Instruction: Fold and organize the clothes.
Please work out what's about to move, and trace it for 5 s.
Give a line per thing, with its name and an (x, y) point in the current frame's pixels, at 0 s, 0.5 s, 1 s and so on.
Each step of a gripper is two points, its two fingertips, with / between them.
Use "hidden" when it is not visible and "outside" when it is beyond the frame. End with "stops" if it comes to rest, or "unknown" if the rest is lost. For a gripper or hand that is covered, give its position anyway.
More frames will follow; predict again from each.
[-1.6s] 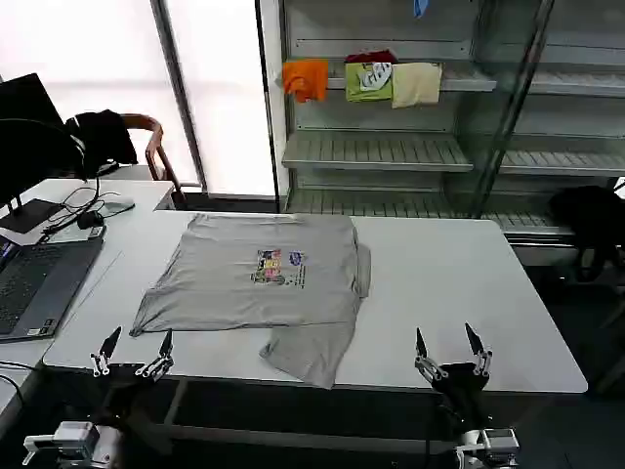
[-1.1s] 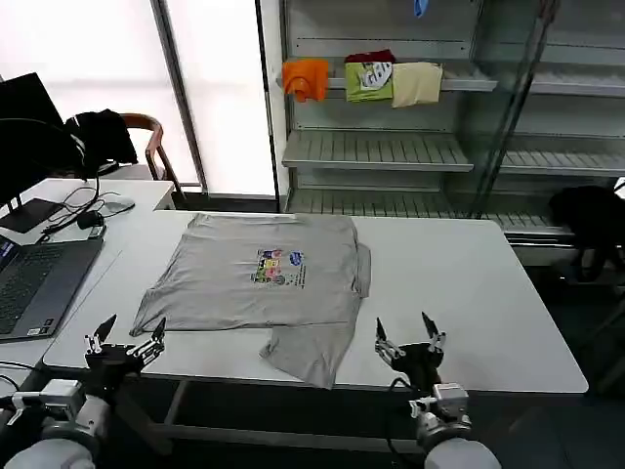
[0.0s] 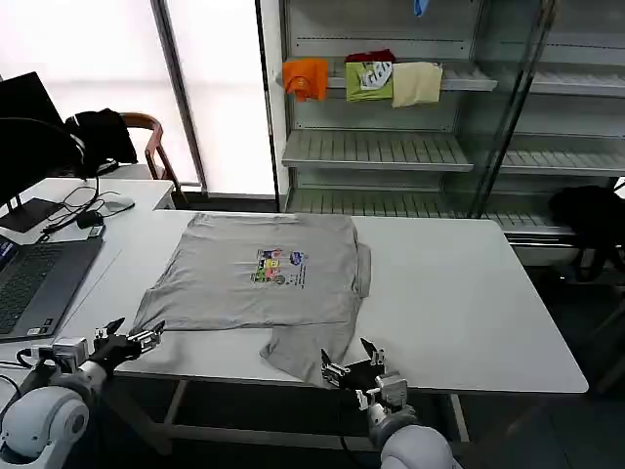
gray printed shirt: (268, 283) (268, 283) (268, 283) (268, 281) (269, 277) (273, 263) (273, 254) stops
robot's left gripper: (126, 315)/(160, 316) (128, 319)/(159, 318) (144, 320)/(152, 320) (151, 317)/(151, 317) (154, 290)/(154, 290) (165, 258)/(166, 258) (174, 242)/(174, 242) (177, 245)/(177, 245) (176, 250)/(176, 249) (154, 254)/(184, 255) (145, 255)/(177, 260)
robot's right gripper: (319, 350)/(353, 339) (318, 356)/(349, 345) (323, 358)/(332, 355) (329, 350)/(335, 348) (342, 310)/(342, 310) (347, 263)/(347, 263) (345, 245)/(345, 245) (353, 252)/(353, 252) (351, 262)/(351, 262) (340, 271)/(369, 261) (347, 273)/(376, 266)

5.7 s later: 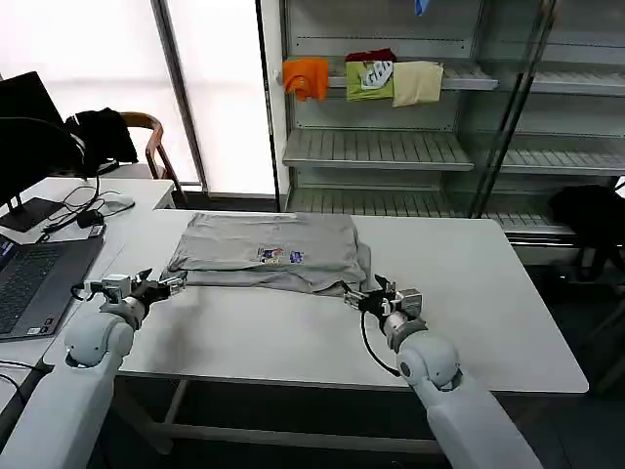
gray printed shirt: (271, 253) (271, 253) (270, 253) (270, 256) (276, 266) (284, 295) (284, 304) (283, 312) stops
robot's left gripper: (156, 265)/(187, 267) (159, 271)/(181, 271) (170, 275)/(170, 275) (166, 274)/(166, 274) (165, 285)/(165, 285) (161, 325)/(162, 325) (134, 336)/(174, 334) (130, 292)/(174, 293) (164, 248)/(202, 250) (180, 239)/(213, 241) (179, 244)/(209, 247)
robot's right gripper: (338, 283)/(366, 276) (333, 289)/(358, 282) (344, 289)/(345, 289) (350, 289)/(350, 289) (363, 303)/(363, 303) (377, 344)/(377, 344) (367, 372)/(399, 358) (380, 315)/(415, 302) (363, 238)/(394, 229) (345, 226)/(371, 217) (338, 240)/(362, 231)

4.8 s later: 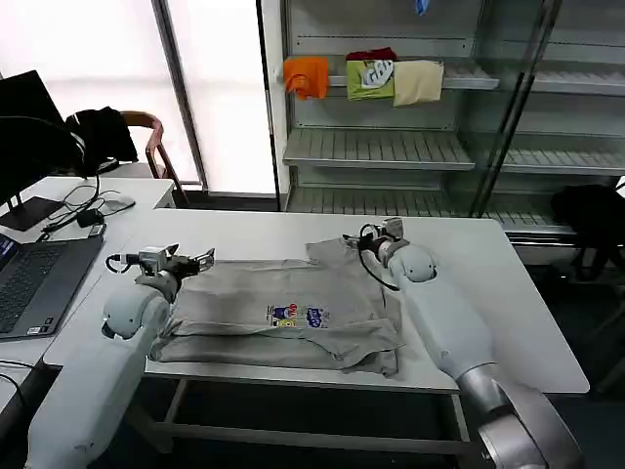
gray printed shirt: (283, 312) (282, 312) (282, 313) (282, 313) (283, 311) (283, 308) (283, 308) (281, 310) (282, 319) (283, 324) (284, 326)
robot's left gripper: (181, 241)/(212, 244) (178, 246)/(208, 249) (173, 255)/(202, 257) (188, 262)/(188, 262) (190, 259)/(190, 259) (200, 248)/(200, 248) (194, 245)/(194, 245) (190, 262)/(191, 262) (179, 278)/(179, 278) (173, 287)/(174, 287) (174, 293)/(175, 293)
robot's right gripper: (339, 235)/(363, 226) (335, 244)/(359, 235) (335, 250)/(358, 242) (350, 254)/(350, 254) (353, 251)/(353, 251) (352, 239)/(352, 239) (351, 229)/(351, 229) (357, 246)/(357, 246) (367, 271)/(367, 271) (365, 289)/(365, 289) (370, 301)/(370, 301)

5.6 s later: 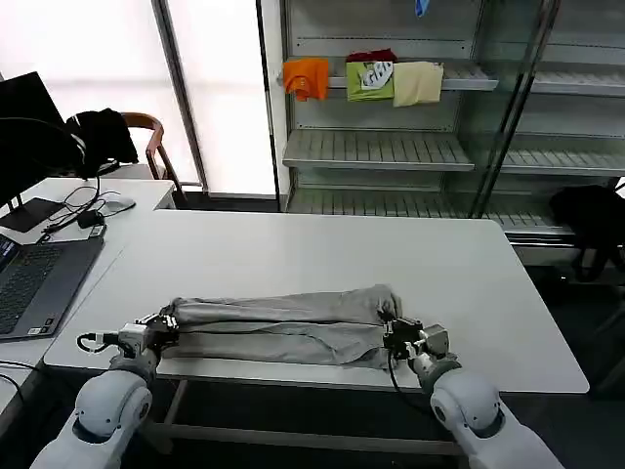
gray printed shirt: (285, 329) (285, 329) (285, 329) (285, 329) (285, 329) (286, 329) (270, 325) (242, 318) (208, 307) (242, 313) (247, 315)
robot's left gripper: (157, 300)/(188, 304) (141, 294)/(178, 301) (136, 294)/(175, 300) (149, 308)/(186, 305) (159, 314)/(192, 309) (185, 316)/(186, 316) (186, 305)/(186, 305) (129, 274)/(129, 274) (133, 243)/(134, 243) (242, 269)/(243, 269) (266, 278)/(299, 288)
robot's right gripper: (365, 317)/(394, 305) (374, 301)/(406, 291) (393, 288)/(428, 279) (428, 284)/(467, 277) (467, 294)/(509, 289) (483, 297)/(525, 295) (486, 296)/(528, 295) (485, 292)/(527, 290) (482, 289)/(524, 288) (478, 290)/(519, 288) (475, 290)/(516, 289)

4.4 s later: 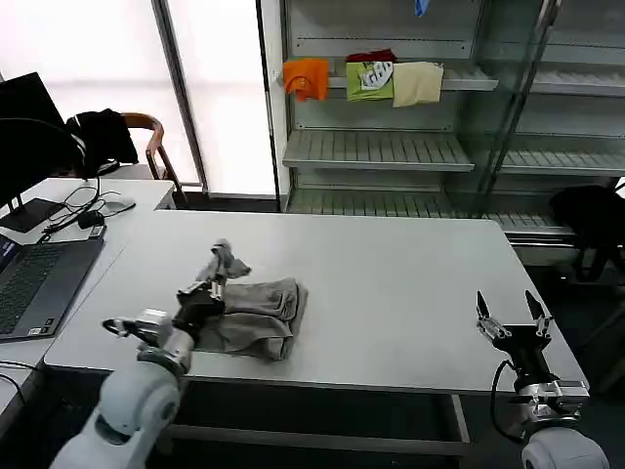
gray printed shirt: (241, 313) (246, 315) (253, 319) (253, 319) (253, 319) (253, 319) (254, 319) (254, 319) (255, 319) (200, 304) (167, 283)
robot's left gripper: (227, 264)/(228, 264) (261, 277)/(294, 286) (283, 277)/(317, 290) (235, 272)/(270, 283) (175, 289)/(209, 291) (186, 300)/(217, 299) (196, 306)/(226, 303) (216, 306)/(216, 306) (218, 305)/(218, 305) (175, 283)/(175, 283) (118, 211)/(118, 211)
robot's right gripper: (479, 290)/(520, 288) (475, 290)/(516, 289) (473, 292)/(514, 291) (472, 292)/(513, 291) (473, 293)/(514, 291) (470, 293)/(510, 291) (470, 293)/(510, 291) (470, 292)/(511, 290) (470, 291)/(511, 289) (469, 288)/(509, 286) (467, 287)/(508, 285)

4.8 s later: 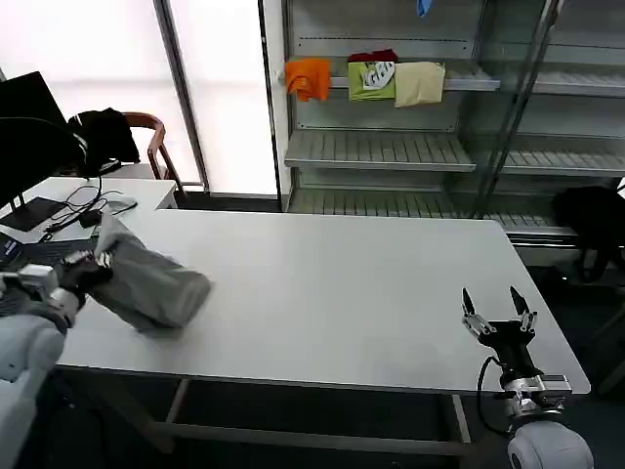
gray printed shirt: (146, 279) (190, 286) (229, 295) (248, 304) (248, 304) (248, 304) (248, 303) (261, 300) (290, 297) (308, 296) (308, 296)
robot's left gripper: (114, 239)/(114, 239) (190, 252)/(190, 252) (253, 265)/(284, 279) (245, 232)/(281, 247) (198, 247)/(238, 259) (194, 265)/(233, 276) (198, 270)/(235, 282) (201, 275)/(238, 287) (204, 276)/(242, 287) (198, 275)/(237, 286) (178, 279)/(217, 286)
robot's right gripper: (464, 287)/(505, 284) (468, 287)/(508, 285) (462, 286)/(502, 283) (425, 274)/(463, 270) (340, 278)/(372, 272) (289, 305)/(315, 300) (293, 309)/(293, 309) (297, 298)/(297, 298) (326, 292)/(355, 288) (371, 279)/(402, 275) (450, 285)/(491, 284)

